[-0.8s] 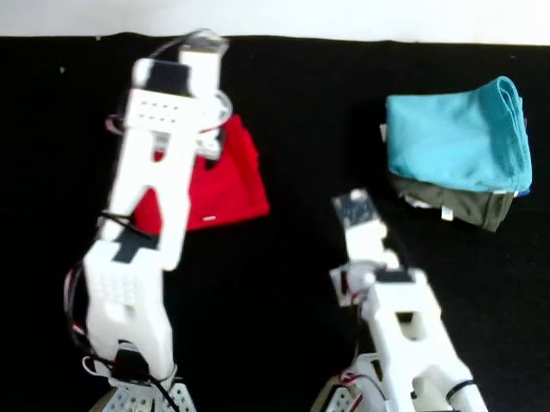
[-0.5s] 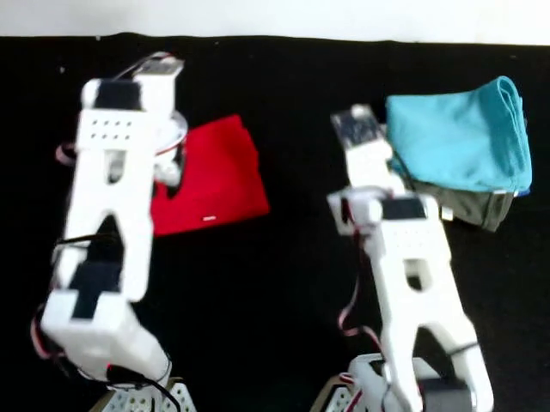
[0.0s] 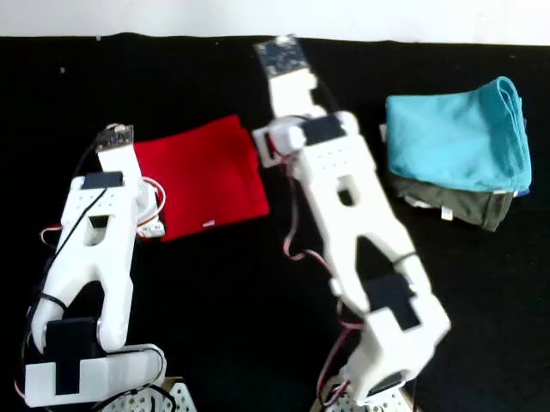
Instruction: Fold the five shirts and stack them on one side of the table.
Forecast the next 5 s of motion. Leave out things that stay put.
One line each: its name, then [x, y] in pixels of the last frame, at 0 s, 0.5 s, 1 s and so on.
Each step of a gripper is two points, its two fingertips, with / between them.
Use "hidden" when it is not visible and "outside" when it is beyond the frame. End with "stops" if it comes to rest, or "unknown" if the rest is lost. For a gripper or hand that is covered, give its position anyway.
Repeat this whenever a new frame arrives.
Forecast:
red folded shirt: [194, 181] [192, 181] [223, 173] [254, 166] [293, 156] [360, 137] [427, 119] [443, 121] [446, 129] [450, 134] [456, 137]
left gripper: [140, 207]/[131, 209] [137, 204]/[127, 205] [130, 198]/[121, 199] [124, 191]/[115, 193] [119, 185]/[110, 188] [119, 185]/[110, 188] [119, 185]/[110, 188] [119, 185]/[110, 187] [119, 184]/[110, 187] [117, 184]/[107, 186] [111, 183]/[101, 186]
right gripper: [278, 147]/[301, 140] [235, 167]/[258, 163] [267, 159]/[285, 155] [300, 150]/[312, 148] [339, 140]/[347, 138] [404, 121]/[412, 121] [469, 102]/[478, 104] [486, 103]/[495, 105] [491, 108]/[500, 111] [496, 116]/[509, 119] [502, 126]/[524, 131]

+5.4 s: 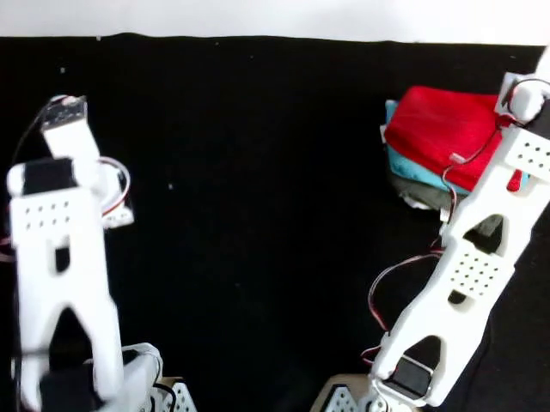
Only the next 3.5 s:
left gripper: [107, 183]/[95, 186] [106, 230]/[95, 234] [107, 244]/[96, 248] [113, 253]/[102, 257] [122, 265]/[112, 269] [133, 277]/[123, 280] stops
right gripper: [507, 134]/[535, 141] [424, 131]/[454, 135] [410, 127]/[438, 129] [409, 177]/[436, 179] [396, 242]/[418, 243] [387, 285]/[399, 286] stops

